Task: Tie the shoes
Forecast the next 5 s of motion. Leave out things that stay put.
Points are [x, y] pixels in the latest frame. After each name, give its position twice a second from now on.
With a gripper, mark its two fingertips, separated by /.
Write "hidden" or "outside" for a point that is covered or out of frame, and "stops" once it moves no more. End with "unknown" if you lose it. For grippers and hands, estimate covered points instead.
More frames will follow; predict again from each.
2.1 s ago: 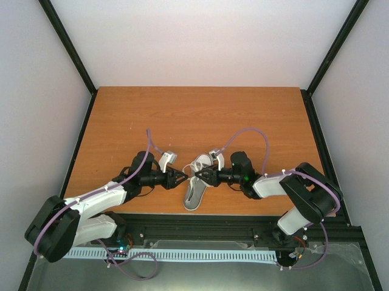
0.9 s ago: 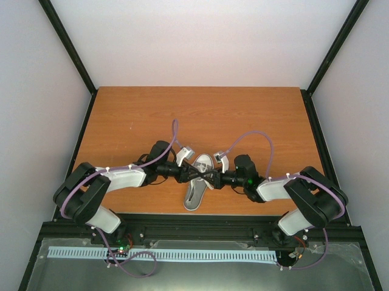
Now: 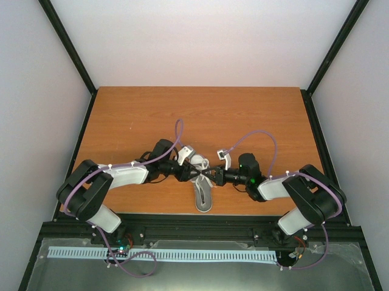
robot's left gripper: [195, 169]/[200, 173] [196, 170]/[200, 174] [199, 174]/[199, 175] [200, 173]/[200, 173] [198, 172]/[198, 173] [196, 174]/[196, 174] [190, 173]/[191, 173] [182, 176]/[182, 176] [179, 173]/[180, 173] [166, 178]/[167, 178] [158, 180]/[161, 179]
robot's right gripper: [202, 172]/[202, 172] [202, 172]/[202, 172] [203, 172]/[203, 172] [203, 171]/[203, 171] [203, 171]/[203, 171] [203, 172]/[203, 172] [202, 173]/[204, 172] [206, 178]/[214, 171] [208, 181]/[211, 179] [229, 165]/[229, 165] [258, 167]/[258, 167]

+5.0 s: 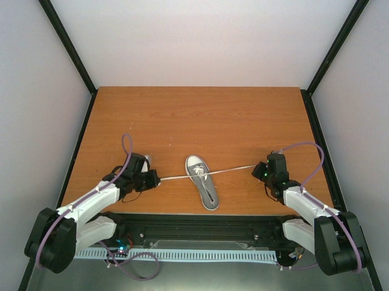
robot's left gripper: [159, 180]/[159, 180] [175, 174]/[186, 177] [181, 176]/[188, 181] [182, 178]/[192, 185] [188, 178]/[195, 184] [191, 180]/[194, 182] [186, 180]/[186, 180] [181, 185]/[181, 185] [189, 180]/[189, 180] [196, 171]/[196, 171] [199, 169]/[199, 169]
robot's right gripper: [258, 167]/[258, 167] [255, 164]/[256, 164] [253, 161]/[253, 161] [253, 161]/[253, 161] [251, 162]/[251, 162] [251, 163]/[251, 163] [253, 160]/[253, 160] [259, 170]/[259, 170] stops

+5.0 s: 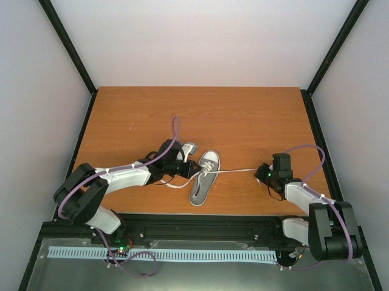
white shoelace: [207, 173] [206, 166] [199, 168] [196, 170] [196, 170] [196, 170] [196, 170] [196, 170] [196, 170] [194, 171] [197, 173]
robot's left gripper: [200, 169]/[201, 169] [204, 167]/[204, 167] [202, 166]/[202, 166] [202, 167]/[202, 167] [202, 168]/[202, 168] [189, 161]/[201, 165] [176, 143]/[190, 142] [180, 146]/[189, 146] [180, 145]/[180, 145] [175, 150]/[175, 150] [201, 170]/[202, 170]
robot's right gripper: [259, 171]/[259, 171] [244, 138]/[245, 139] [207, 140]/[219, 142] [206, 164]/[212, 161] [202, 166]/[204, 164] [203, 165]/[203, 165] [204, 165]/[204, 165] [205, 166]/[205, 166] [205, 166]/[205, 166] [206, 164]/[206, 164] [207, 161]/[207, 161]

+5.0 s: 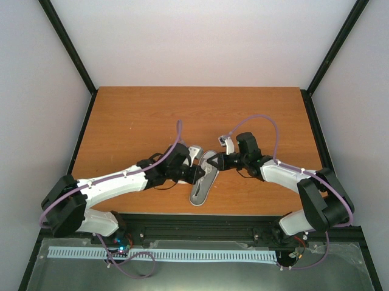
robot's left gripper: [204, 173]/[204, 173] [212, 183]/[213, 184] [192, 165]/[203, 171] [198, 163]/[204, 167] [201, 165]/[205, 167] [204, 167]/[205, 167] [201, 164]/[201, 164] [197, 162]/[197, 162] [196, 163]/[196, 163] [195, 162]/[195, 162] [186, 180]/[188, 180]
robot's right gripper: [207, 161]/[208, 161] [208, 161]/[208, 161] [207, 161]/[207, 161] [205, 168]/[205, 168] [205, 168]/[205, 168] [206, 169]/[206, 169] [204, 168]/[210, 164] [206, 183]/[212, 179] [204, 182]/[208, 180] [207, 179]/[207, 179] [214, 176]/[215, 176]

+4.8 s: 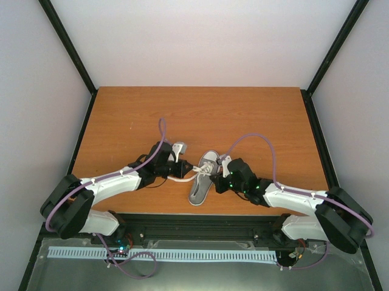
robot's left gripper: [191, 167]/[191, 167] [183, 182]/[188, 181] [188, 160]/[198, 162] [199, 162]/[205, 164] [199, 157]/[205, 160] [204, 160]/[208, 162] [203, 165]/[207, 167] [202, 167]/[206, 168] [201, 168]/[204, 170] [201, 170]/[201, 170] [201, 170]/[201, 170]
robot's right gripper: [211, 177]/[211, 177] [213, 178]/[213, 178] [210, 185]/[210, 185] [211, 187]/[211, 187] [210, 186]/[210, 186] [210, 187]/[211, 187] [210, 187]/[210, 187] [210, 187]/[210, 187] [210, 187]/[210, 187] [210, 185]/[211, 185] [207, 170]/[207, 170]

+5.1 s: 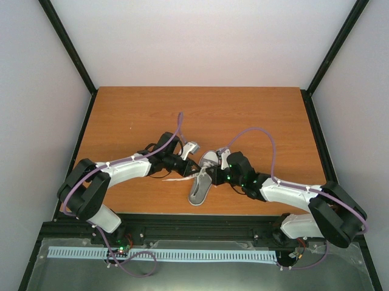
robot's left gripper: [201, 170]/[201, 170] [200, 169]/[200, 169] [198, 168]/[199, 168] [197, 169]/[197, 169] [196, 168]/[196, 168] [195, 168]/[195, 169] [194, 169]/[194, 169] [195, 169]/[196, 169] [196, 169]/[196, 169] [197, 173]/[197, 173] [192, 173]/[197, 175]
robot's right gripper: [206, 170]/[206, 170] [203, 171]/[203, 171] [201, 173]/[201, 173] [199, 174]/[199, 174] [198, 173]/[198, 173] [198, 175]/[198, 175] [203, 174]/[203, 174] [203, 176]/[203, 176] [199, 176]/[199, 176] stops

